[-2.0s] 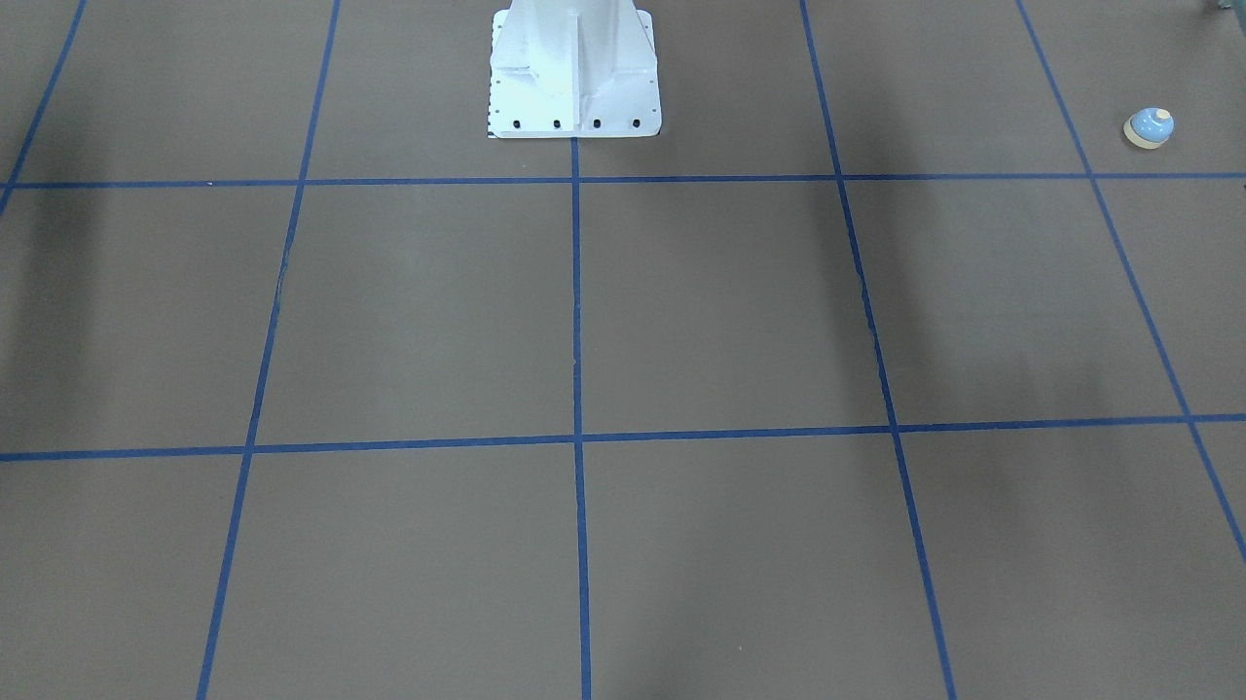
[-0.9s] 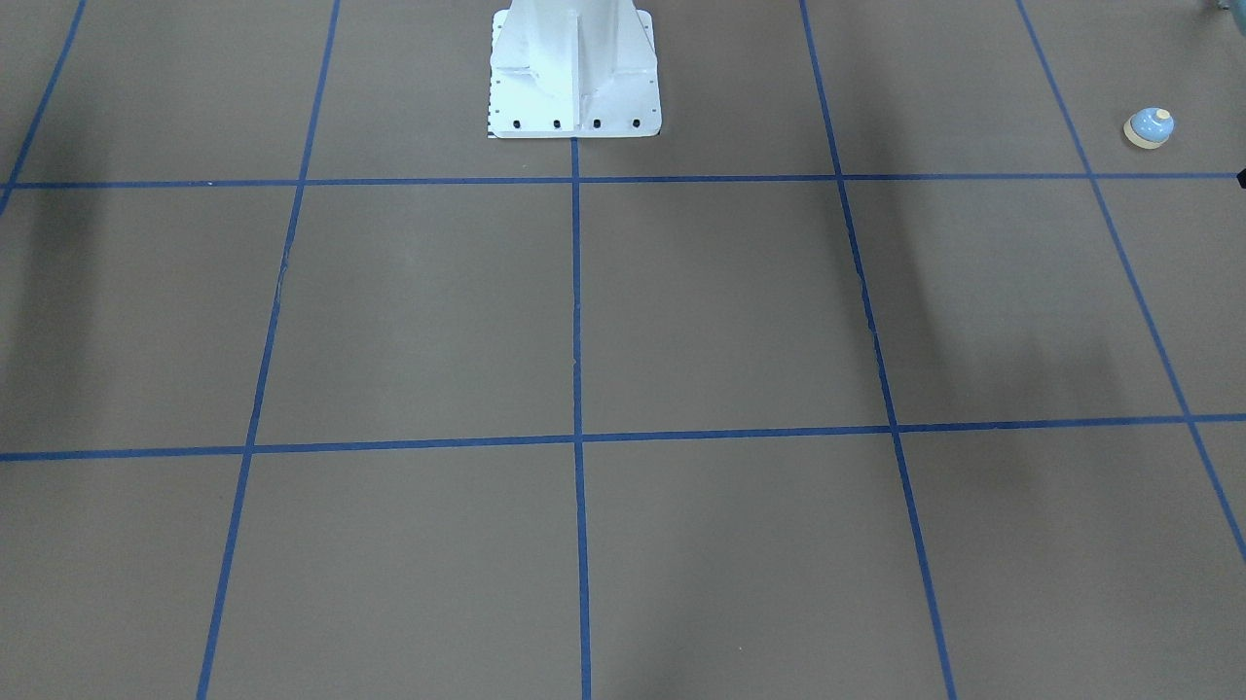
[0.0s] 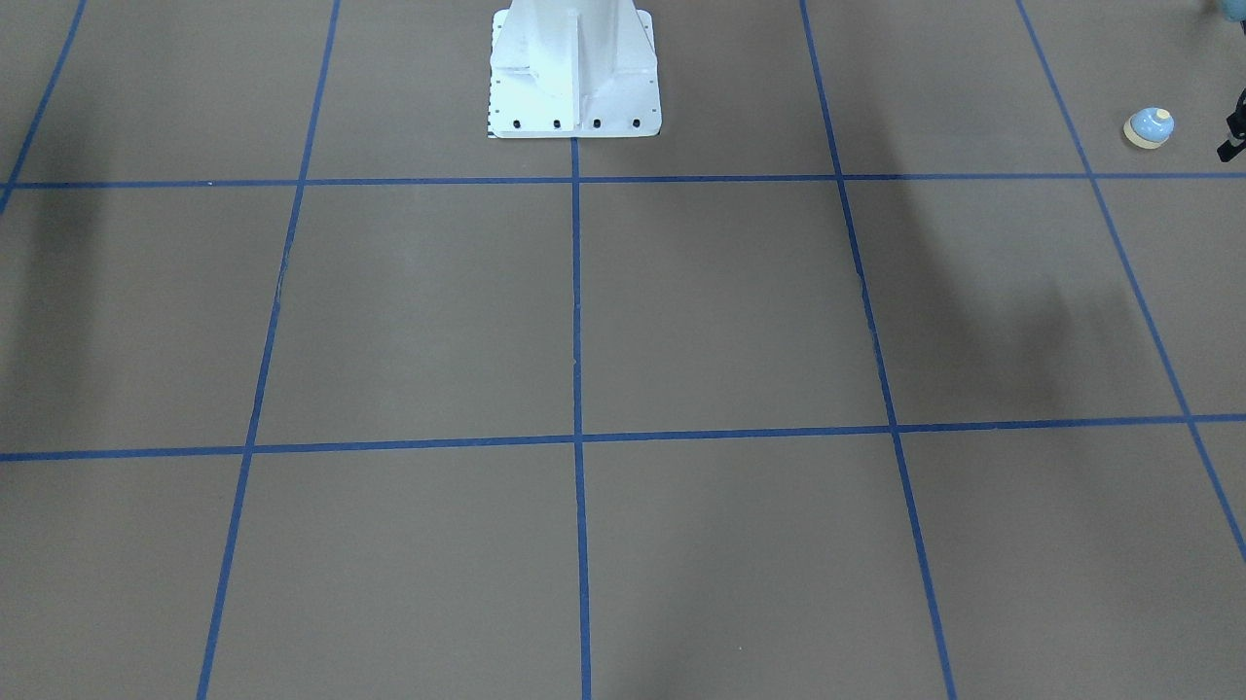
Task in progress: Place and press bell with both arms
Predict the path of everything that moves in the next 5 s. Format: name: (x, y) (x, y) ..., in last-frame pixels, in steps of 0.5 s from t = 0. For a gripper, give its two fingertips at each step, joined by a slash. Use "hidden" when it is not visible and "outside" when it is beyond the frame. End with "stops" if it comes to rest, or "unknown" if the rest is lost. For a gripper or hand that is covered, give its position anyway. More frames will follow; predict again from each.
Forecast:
small blue bell: (1149, 128) (1149, 128) (1149, 128) (1149, 128) (1149, 128) (1149, 128) (1149, 128) (1149, 128) (1147, 132) (1035, 164) (920, 197)
robot's left gripper: outside/(1223, 159) outside/(1194, 137) (1230, 131)/(1174, 133) (1200, 134)/(1144, 130) (1195, 131)/(1142, 124) (1179, 134)/(1128, 125) (1178, 130)/(1127, 123) (1177, 129)/(1129, 122) (1161, 135)/(1125, 130) (1112, 154)/(1073, 147) (1011, 201)/(964, 198)

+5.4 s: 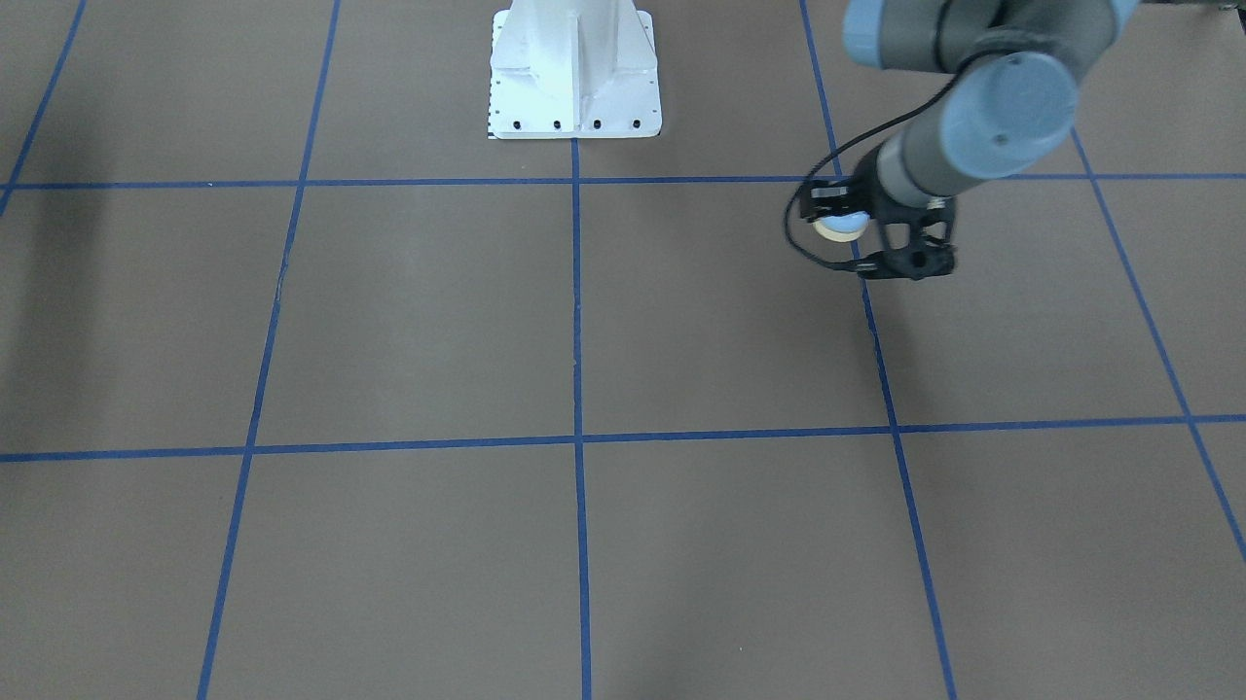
small blue bell: (839, 220) hidden hidden hidden hidden hidden hidden hidden (578, 313) stops
robot's left gripper: (862, 211)/(812, 213) (661, 262)/(612, 269) (602, 295)/(555, 304) (599, 304)/(554, 311) (596, 305)/(552, 311) (597, 305)/(552, 311) (599, 306)/(554, 312) (601, 306)/(546, 313) (614, 300)/(553, 306) (736, 269)/(677, 269) (882, 239)/(823, 235)
robot's right gripper: outside outside outside outside outside outside outside outside outside (54, 258)/outside (287, 269)/(220, 279)

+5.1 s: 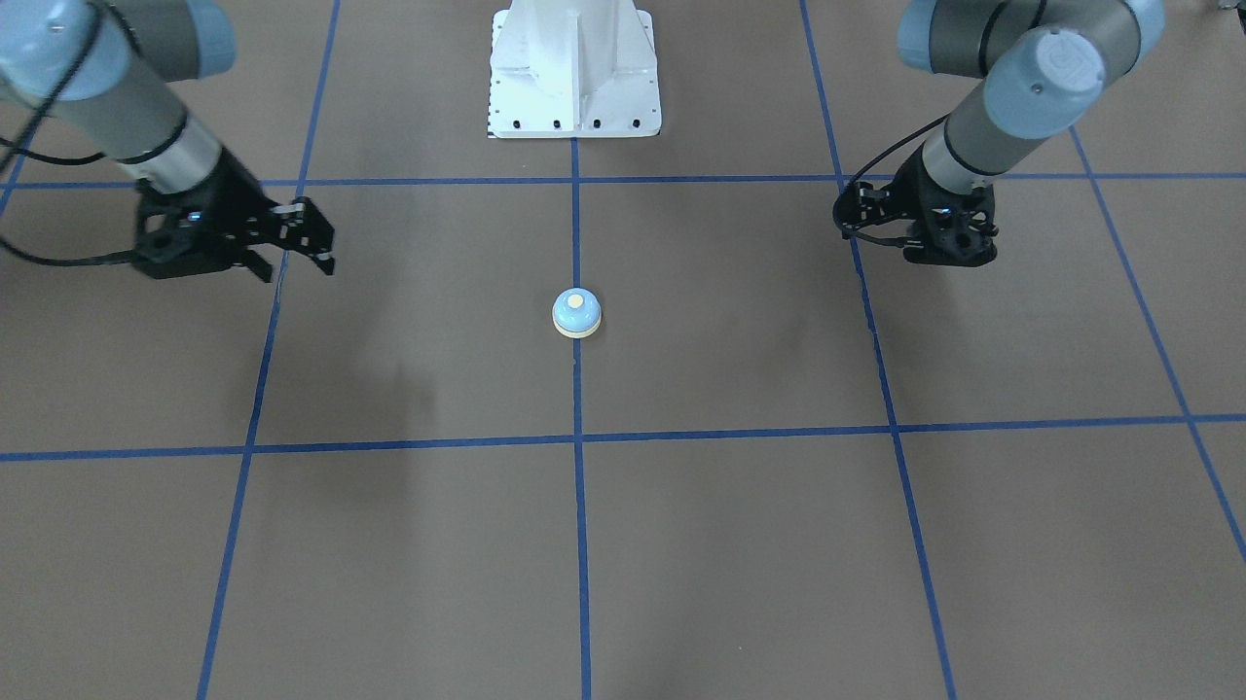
robot's left gripper: (903, 237)/(844, 232) (1026, 232)/(961, 224) (1049, 232)/(982, 224) (1051, 231)/(982, 223) (1050, 231)/(981, 222) (1049, 231)/(979, 222) (1049, 230)/(980, 222) (1073, 229)/(1003, 219) (1179, 214)/(1105, 199) outside/(1194, 191) outside/(1214, 199)
robot's right gripper: (330, 269)/(267, 277) (504, 268)/(501, 268) (566, 282)/(566, 282) (573, 290)/(573, 290) (573, 298)/(573, 298) (578, 309)/(578, 309) (531, 300)/(531, 300) (322, 291)/(322, 291) (28, 274)/(28, 274) outside outside

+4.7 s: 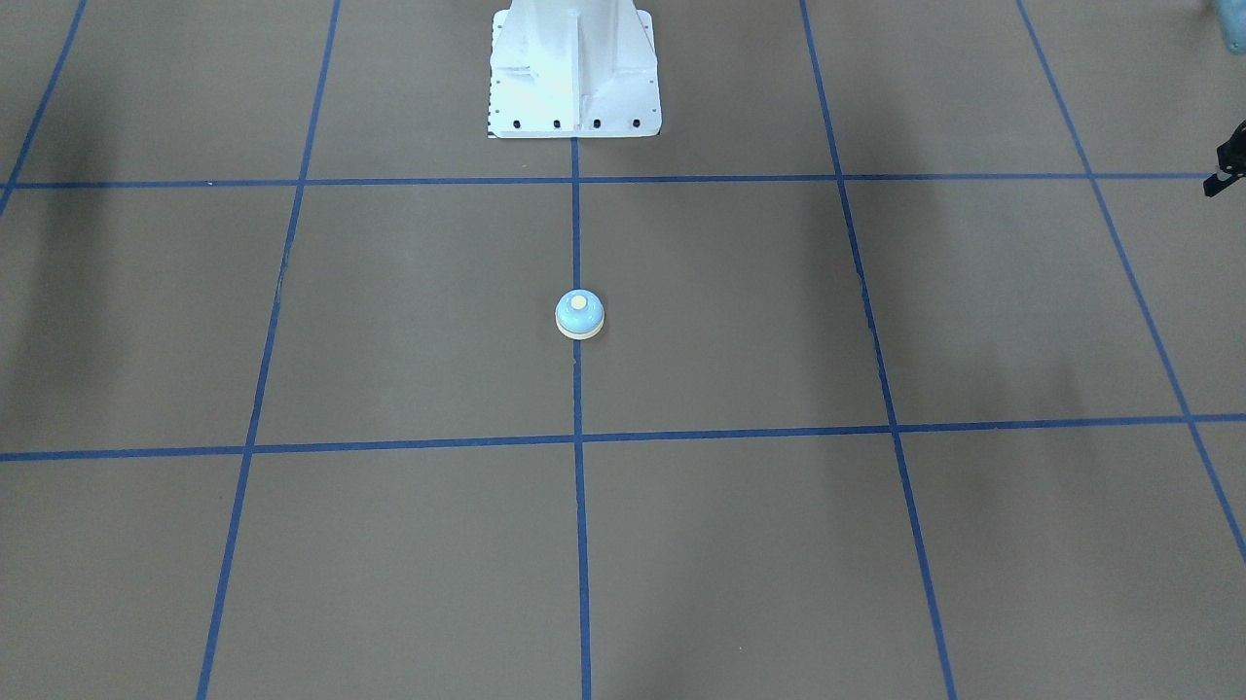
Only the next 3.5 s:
robot's left gripper: outside/(1206, 192) outside/(1216, 204) outside/(1218, 211) outside/(1228, 211) stops

